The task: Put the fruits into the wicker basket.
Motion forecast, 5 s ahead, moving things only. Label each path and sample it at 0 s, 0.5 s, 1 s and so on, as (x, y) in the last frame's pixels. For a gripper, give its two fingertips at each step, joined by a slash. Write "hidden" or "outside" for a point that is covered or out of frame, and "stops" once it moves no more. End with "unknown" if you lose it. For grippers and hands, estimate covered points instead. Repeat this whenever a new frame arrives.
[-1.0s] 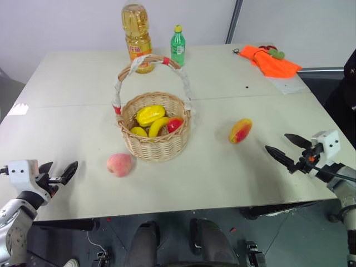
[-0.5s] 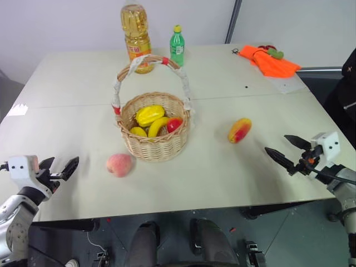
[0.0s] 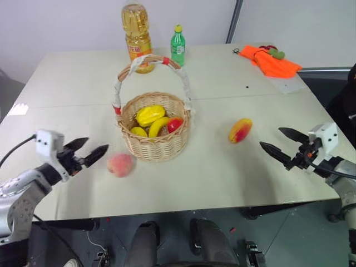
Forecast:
pink peach: (119, 165) (116, 166) (113, 146) (156, 107) (161, 135) (161, 135) (161, 135) (159, 135) (159, 135) (158, 135) (162, 133)
red and yellow mango: (240, 131) (240, 131) (240, 131) (237, 130) (237, 130) (237, 130) (239, 129) (219, 117) (155, 107) (160, 112) (163, 111)
wicker basket: (155, 118) (155, 118) (155, 118) (151, 118) (151, 118) (151, 118) (151, 118) (147, 118) (147, 118) (147, 118) (151, 115)
yellow starfruit: (150, 115) (150, 115) (150, 115) (146, 115) (146, 115) (146, 115) (146, 115) (143, 115) (143, 115) (141, 115) (144, 113)
yellow banana: (157, 127) (157, 127) (157, 127) (154, 126) (154, 126) (154, 126) (154, 126) (150, 127) (150, 127) (148, 127) (152, 125)
yellow lemon: (139, 134) (139, 134) (139, 134) (135, 134) (135, 134) (135, 134) (135, 134) (132, 135) (132, 135) (131, 135) (135, 132)
red apple: (175, 125) (175, 125) (175, 125) (172, 125) (172, 123) (172, 123) (172, 123) (169, 124) (169, 124) (168, 124) (172, 122)
left gripper: (89, 138)/(109, 145) (112, 157)/(125, 177) (107, 140)/(122, 156) (149, 102)/(166, 119) (140, 100)/(157, 121) (145, 116)/(160, 138) (146, 116)/(161, 139) (118, 118)/(134, 137) (110, 122)/(126, 138) (108, 116)/(125, 133) (114, 107)/(130, 125)
right gripper: (278, 128)/(259, 142) (259, 132)/(244, 153) (244, 130)/(232, 157) (237, 127)/(226, 155) (244, 120)/(224, 131) (249, 120)/(231, 121) (248, 127)/(231, 129) (230, 113)/(213, 127) (169, 106)/(154, 120) (170, 96)/(153, 117) (195, 84)/(176, 95)

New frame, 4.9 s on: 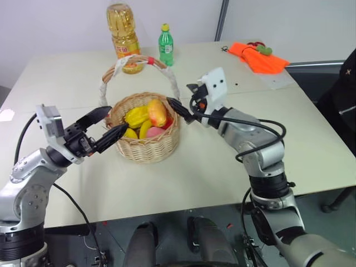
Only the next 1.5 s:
pink peach: (156, 136) (186, 122) (242, 112) (251, 110)
red and yellow mango: (157, 113) (187, 101) (247, 96) (257, 94)
wicker basket: (144, 118) (182, 101) (244, 93) (253, 92)
yellow starfruit: (139, 116) (168, 100) (228, 91) (238, 89)
yellow banana: (146, 128) (176, 113) (233, 104) (243, 102)
yellow lemon: (129, 136) (161, 117) (218, 104) (228, 101)
red apple: (166, 124) (197, 114) (253, 109) (262, 107)
left gripper: (112, 107)/(128, 124) (121, 110)/(137, 127) (132, 112)/(148, 129) (109, 132)/(127, 143)
right gripper: (186, 85)/(166, 98) (228, 81)/(216, 84) (288, 83)/(279, 84) (280, 115)/(265, 123)

